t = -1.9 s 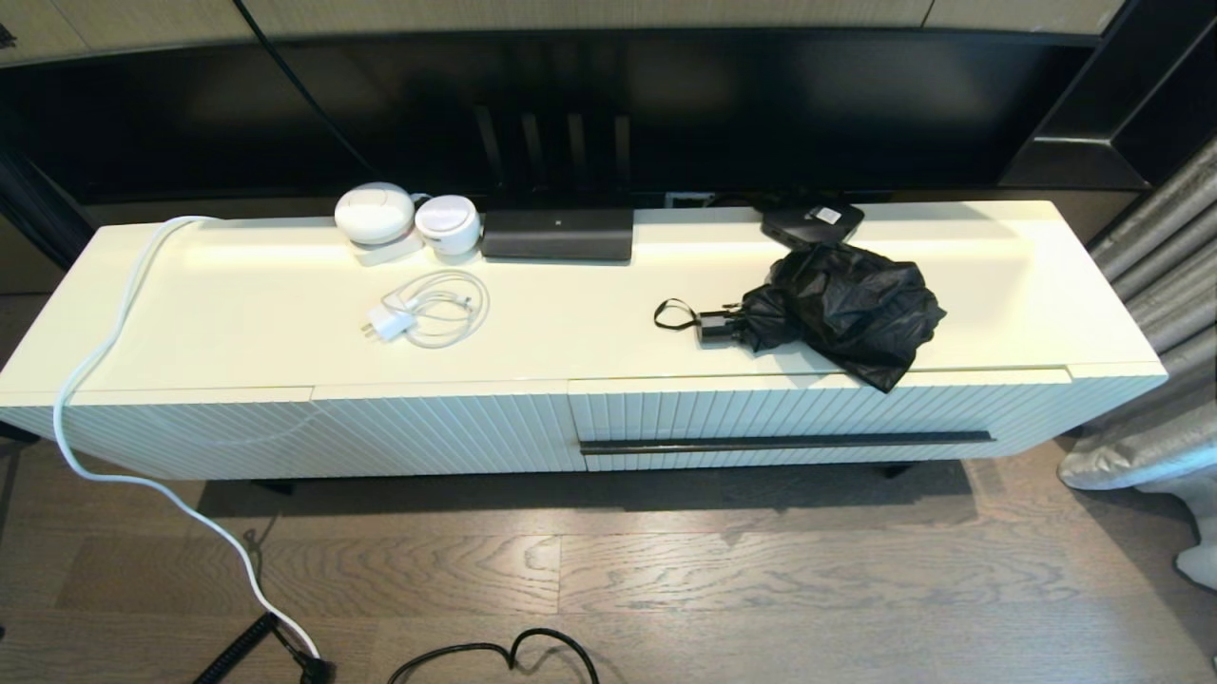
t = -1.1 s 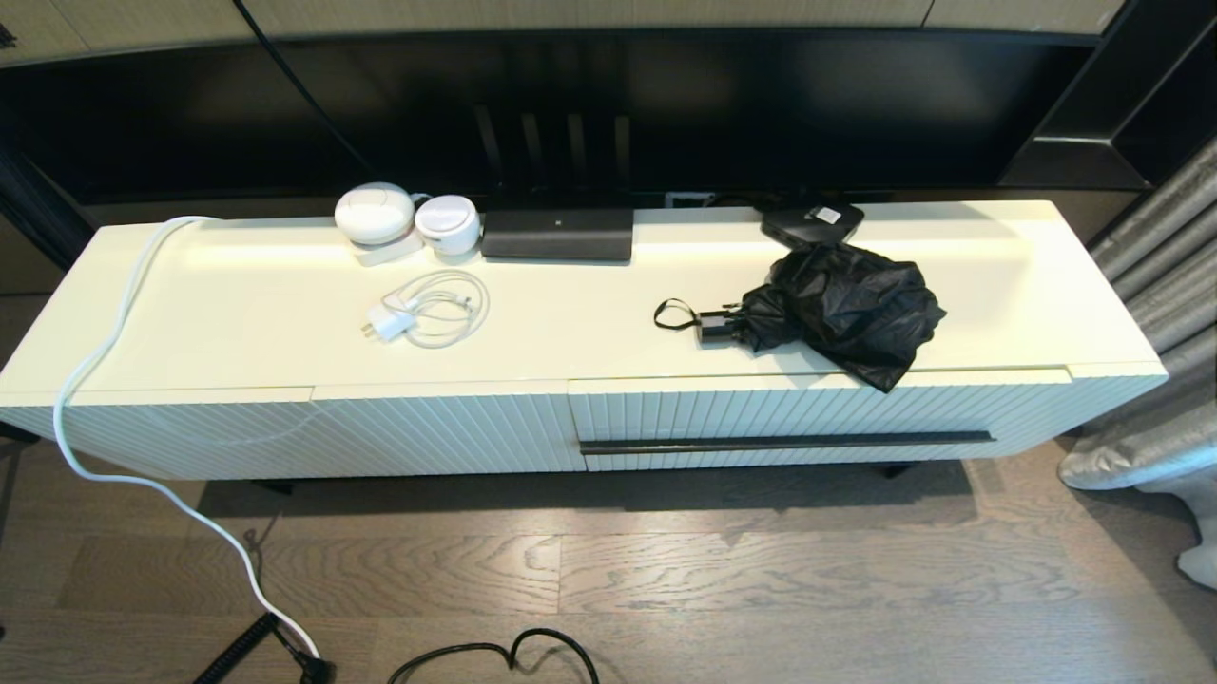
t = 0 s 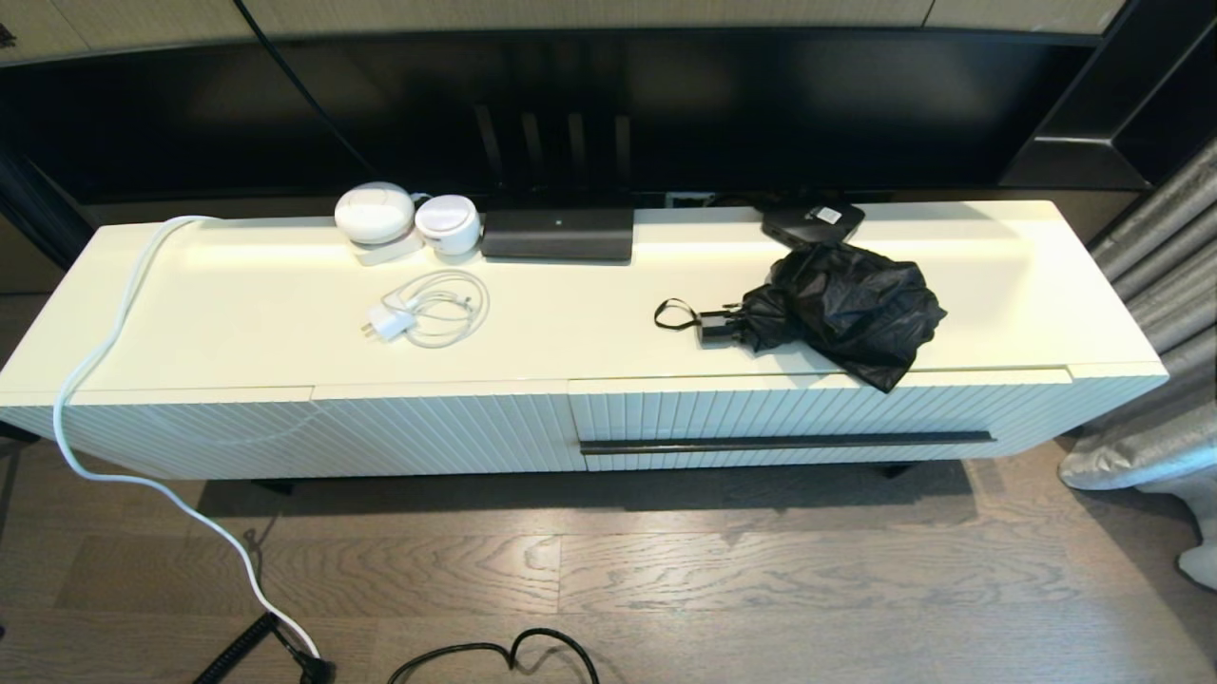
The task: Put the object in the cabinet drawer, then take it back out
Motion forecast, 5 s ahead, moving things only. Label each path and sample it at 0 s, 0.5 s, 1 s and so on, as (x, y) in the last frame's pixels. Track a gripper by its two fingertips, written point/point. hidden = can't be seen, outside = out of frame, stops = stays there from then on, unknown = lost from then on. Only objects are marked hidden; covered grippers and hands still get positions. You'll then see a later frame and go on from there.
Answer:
robot's right gripper: outside outside (1081, 462)/(1082, 459) (949, 476)/(950, 473) (882, 501)/(883, 499) (860, 512)/(861, 510) (840, 568)/(846, 511) (836, 554)/(837, 477) (810, 548)/(811, 469) (795, 532)/(798, 455) (796, 514)/(802, 439)

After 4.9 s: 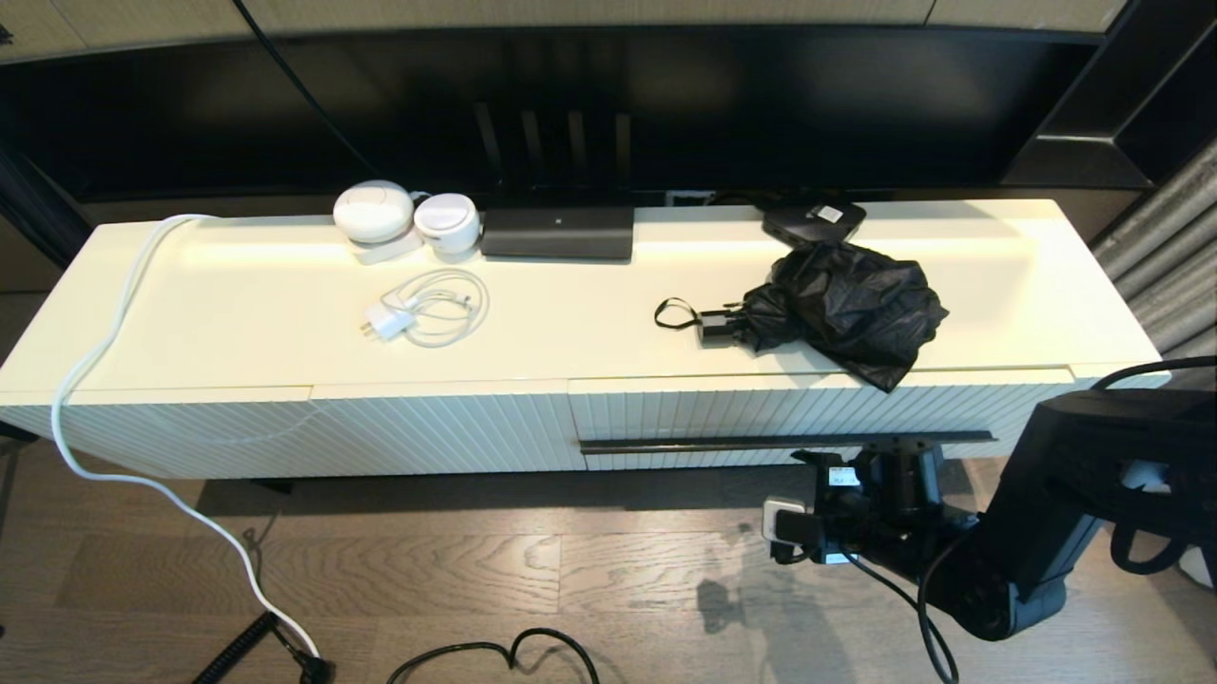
robot's right gripper: (796, 516)/(801, 442) (794, 503)/(801, 431) (788, 498)/(797, 427) (789, 493)/(798, 423) (787, 497)/(795, 428) (794, 518)/(800, 446) (806, 544)/(809, 468) (816, 558)/(816, 477) (858, 563)/(861, 474) (950, 501)/(951, 497) (1011, 456)/(1011, 453)

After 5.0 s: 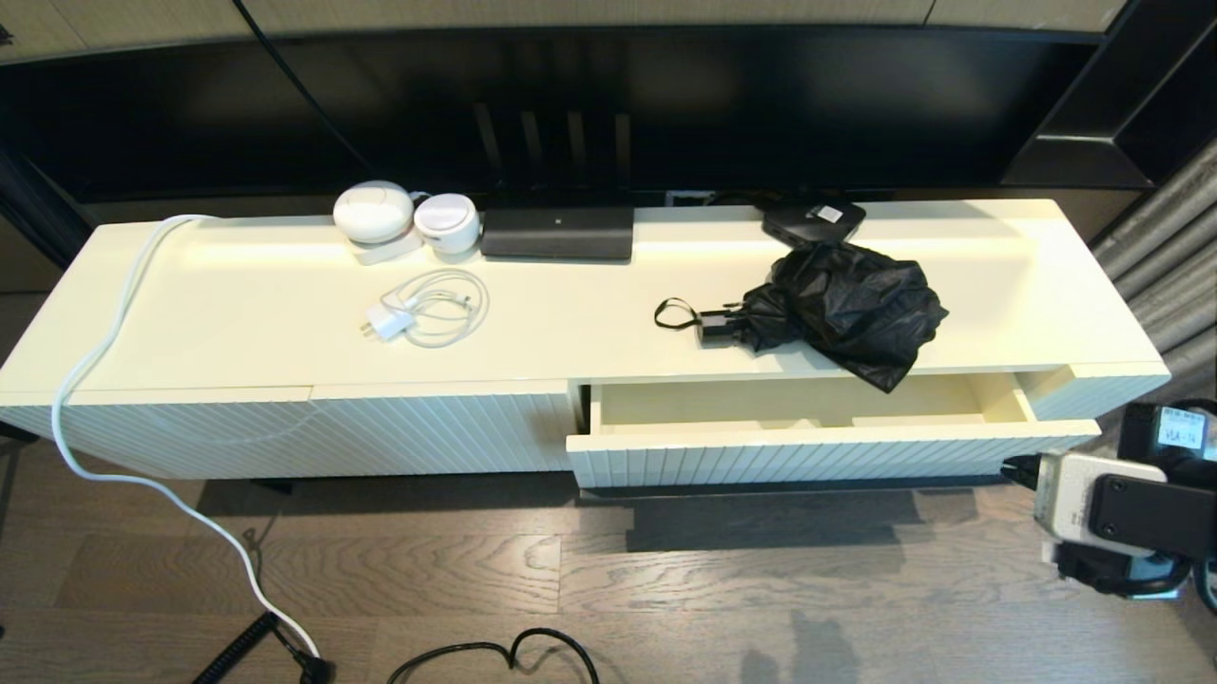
robot's right gripper: (1011, 456)/(1011, 453) (968, 421)/(968, 419) (916, 409)/(916, 407) (876, 398)/(876, 396) (851, 401)/(851, 399) (833, 395)/(834, 393) (826, 386)/(826, 384) (819, 388)/(819, 386) (825, 408)/(826, 406) (828, 423)/(828, 422) (832, 445)/(833, 443)

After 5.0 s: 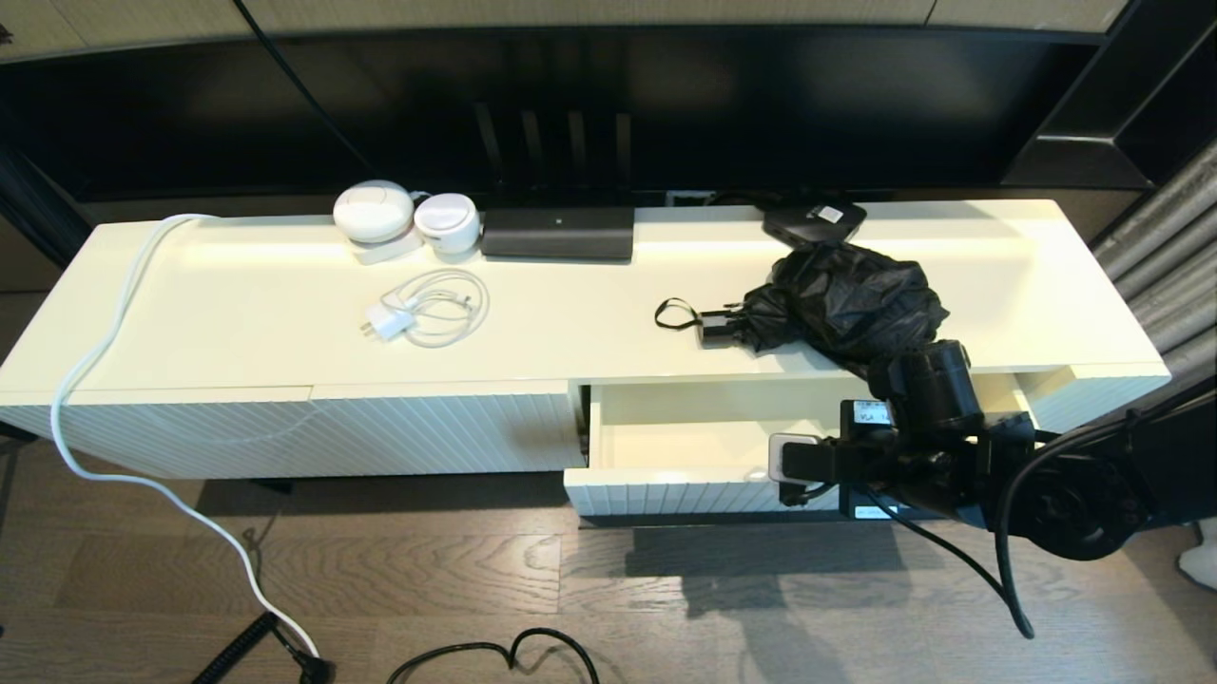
white drawer with black handle: (821, 448) (826, 457) (830, 467) (834, 477) (836, 484) stops
robot's right gripper: (832, 445)/(833, 443) (842, 467)/(842, 465) (851, 494)/(851, 492) (870, 525)/(870, 523) (899, 549)/(898, 546) (949, 518)/(949, 516) (996, 419)/(997, 416) (875, 356)/(875, 354) (840, 347)/(840, 345) (845, 347)/(842, 307) (824, 350)/(819, 272)

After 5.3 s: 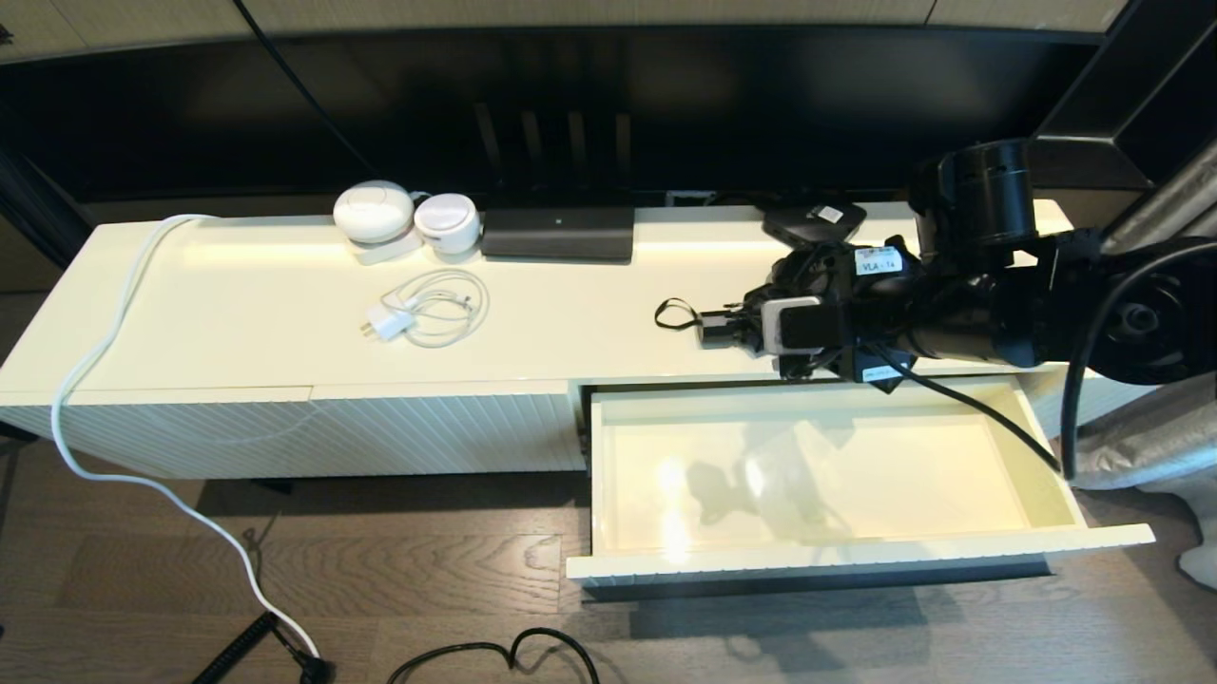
black folding umbrella: (827, 312) (827, 312) (827, 312) (828, 309) (829, 306) (831, 302) (857, 300) (896, 358) (919, 431) (878, 458) (850, 477)
robot's right gripper: (824, 345)/(821, 261) (824, 338)/(824, 252) (808, 335)/(812, 251) (803, 331)/(807, 248) (799, 318)/(805, 251) (809, 308)/(811, 271) (834, 301)/(837, 261) (890, 365)/(891, 319) (914, 464)/(917, 414) (865, 488)/(868, 441) (846, 499)/(845, 455)

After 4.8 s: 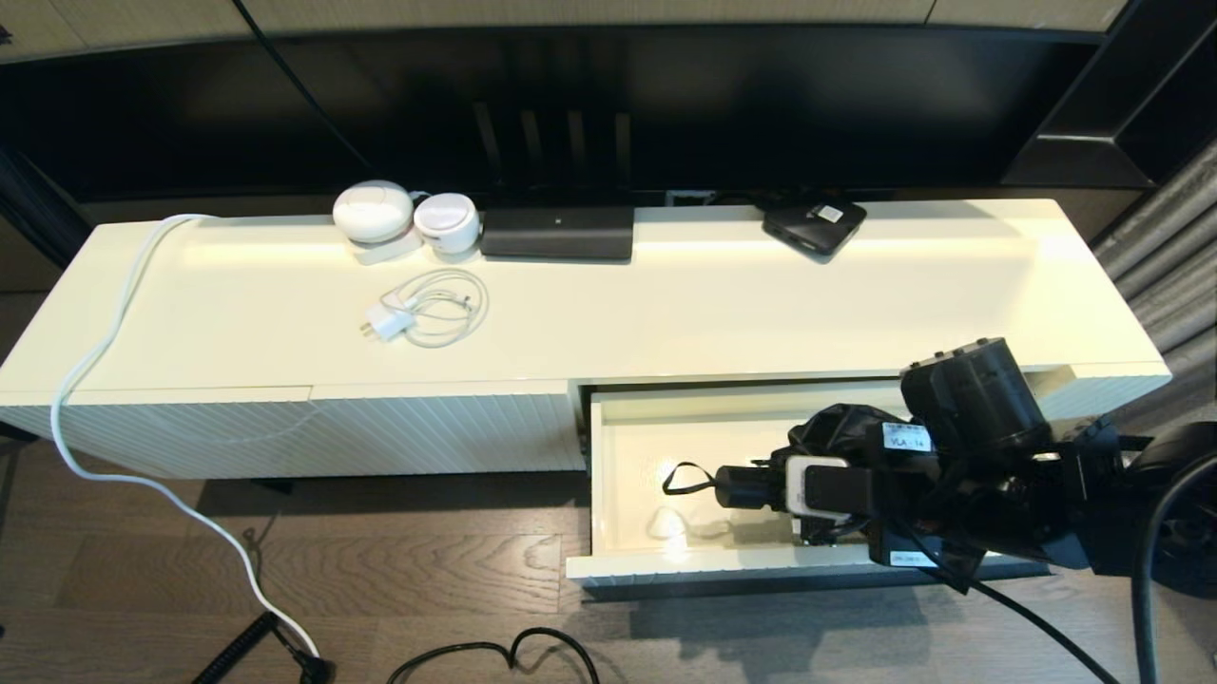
black folding umbrella: (854, 475) (843, 480) (833, 484) (823, 488) stops
robot's right gripper: (848, 493)/(848, 447) (853, 505)/(850, 461) (849, 497)/(845, 455) (845, 499)/(839, 432) (858, 455)/(862, 361) (922, 495)/(937, 379) (992, 539)/(992, 526) (973, 644)/(972, 641) (964, 671)/(964, 668) (957, 653)/(957, 650) (921, 636)/(922, 634)

